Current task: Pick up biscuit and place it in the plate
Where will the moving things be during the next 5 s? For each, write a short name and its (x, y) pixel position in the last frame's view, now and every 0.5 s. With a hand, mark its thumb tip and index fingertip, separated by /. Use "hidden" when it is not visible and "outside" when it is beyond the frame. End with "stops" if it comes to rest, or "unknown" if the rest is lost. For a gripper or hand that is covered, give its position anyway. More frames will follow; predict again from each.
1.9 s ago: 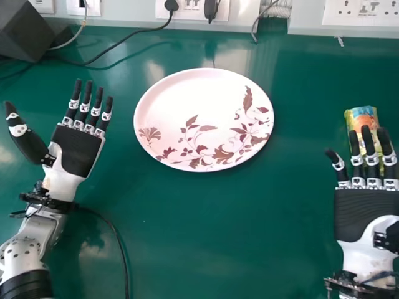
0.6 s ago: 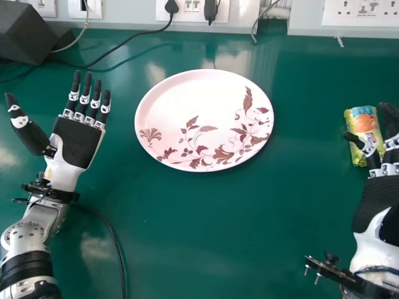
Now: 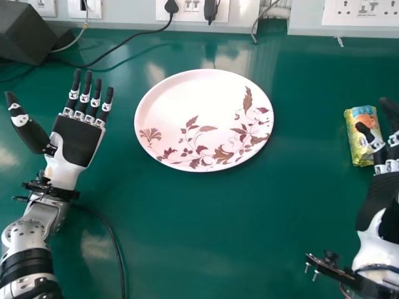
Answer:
left robot hand: (8, 93)/(78, 70) (9, 92)/(77, 70) (10, 92)/(78, 70) (11, 91)/(79, 70) (12, 91)/(80, 70) (11, 89)/(79, 67) (10, 88)/(79, 66) (9, 87)/(78, 65) (9, 87)/(77, 64) stops
right robot hand: (398, 148)/(391, 102) (397, 136)/(380, 94) (369, 131)/(376, 92) (341, 127)/(372, 90) (318, 121)/(370, 87) (314, 108)/(378, 79) (316, 97)/(390, 73) (330, 93)/(397, 77) (342, 100)/(398, 90) (348, 113)/(398, 105) (350, 125)/(398, 115)

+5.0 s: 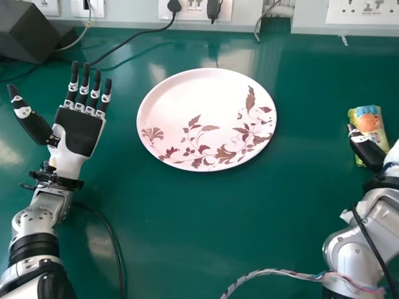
yellow biscuit packet: (368, 138) (370, 137) (371, 134) (373, 130) (374, 129) (376, 129) (379, 130) (383, 129) (386, 130) (385, 130) (379, 130)
left robot hand: (11, 85)/(75, 62) (10, 85)/(75, 61) (9, 84)/(74, 61) (8, 84)/(72, 60) (11, 84)/(74, 60) (13, 85)/(77, 60) (10, 88)/(71, 59) (14, 91)/(71, 60) (21, 95)/(76, 65) (21, 98)/(77, 67) (26, 99)/(81, 71)
right robot hand: (350, 125)/(398, 115) (352, 132)/(398, 121) (347, 132)/(398, 122) (347, 130)/(398, 123) (350, 129)/(398, 124) (355, 130)/(398, 126) (363, 130)/(398, 127) (369, 130)/(398, 128) (374, 130)/(398, 128) (374, 130)/(398, 128) (368, 129)/(398, 128)

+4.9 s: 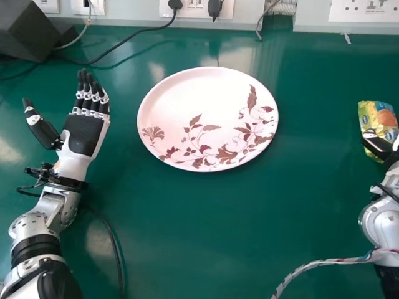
yellow biscuit packet: (380, 131) (375, 128) (372, 121) (368, 108) (363, 93) (358, 78) (344, 60) (325, 46) (311, 37) (296, 32) (274, 37)
left robot hand: (26, 99)/(81, 70) (26, 100)/(81, 71) (26, 99)/(80, 70) (24, 98)/(78, 68) (22, 98)/(77, 68) (21, 98)/(75, 67) (22, 97)/(74, 66) (24, 95)/(74, 65) stops
right robot hand: (369, 130)/(398, 129) (364, 127)/(395, 126) (360, 121)/(393, 120) (358, 110)/(390, 108) (353, 96)/(385, 95) (347, 82)/(380, 81) (334, 66)/(368, 67) (316, 53)/(351, 55) (302, 45)/(336, 46) (288, 40)/(322, 41) (268, 47)/(299, 45)

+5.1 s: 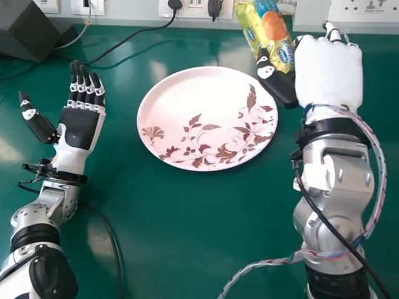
yellow biscuit packet: (267, 39) (251, 47) (237, 54) (217, 68) (206, 83) (205, 96) (207, 107) (208, 119) (208, 121) stops
left robot hand: (22, 92)/(72, 62) (21, 92)/(74, 62) (26, 89)/(78, 60) (27, 88)/(79, 60) (26, 88)/(80, 60) (23, 88)/(77, 59) (20, 89)/(71, 58) (16, 89)/(66, 57) (14, 89)/(63, 56) (13, 88)/(60, 54) (16, 89)/(65, 58)
right robot hand: (262, 50)/(293, 48) (246, 57)/(274, 54) (233, 64)/(261, 61) (216, 79)/(241, 73) (207, 94)/(231, 86) (207, 106)/(229, 97) (209, 117)/(229, 107) (210, 127)/(229, 117) (209, 128)/(228, 118) stops

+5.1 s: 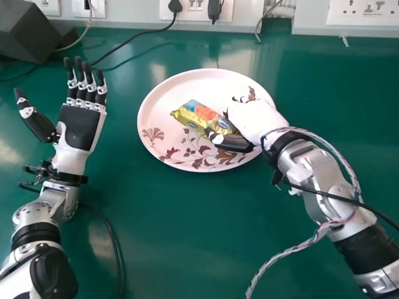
yellow biscuit packet: (206, 122) (204, 135) stops
left robot hand: (17, 89)/(67, 59) (7, 89)/(59, 57) (8, 88)/(60, 57) (10, 87)/(62, 57) (10, 85)/(62, 55) (6, 84)/(60, 54) (6, 84)/(61, 54) (8, 83)/(64, 54) (8, 82)/(65, 54) (3, 84)/(61, 55) (2, 84)/(60, 57)
right robot hand: (208, 130)/(226, 120) (199, 145)/(224, 128) (200, 148)/(225, 130) (202, 148)/(228, 129) (207, 146)/(233, 123) (208, 140)/(234, 108) (211, 133)/(238, 93) (214, 126)/(243, 78) (216, 120)/(248, 66) (220, 117)/(255, 68) (239, 114)/(273, 74)

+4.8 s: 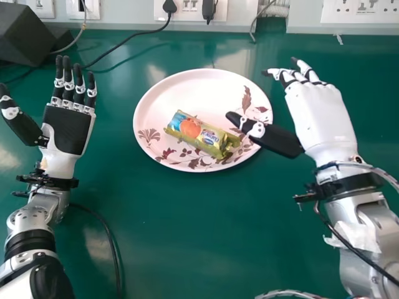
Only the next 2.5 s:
left robot hand: (1, 85)/(59, 56) (3, 84)/(62, 57) (20, 85)/(76, 62) (30, 83)/(86, 62) (38, 82)/(92, 62) (42, 82)/(95, 62)
right robot hand: (228, 115)/(263, 72) (255, 113)/(288, 77) (284, 115)/(317, 75) (306, 107)/(332, 75) (327, 106)/(351, 73) (340, 105)/(363, 72)

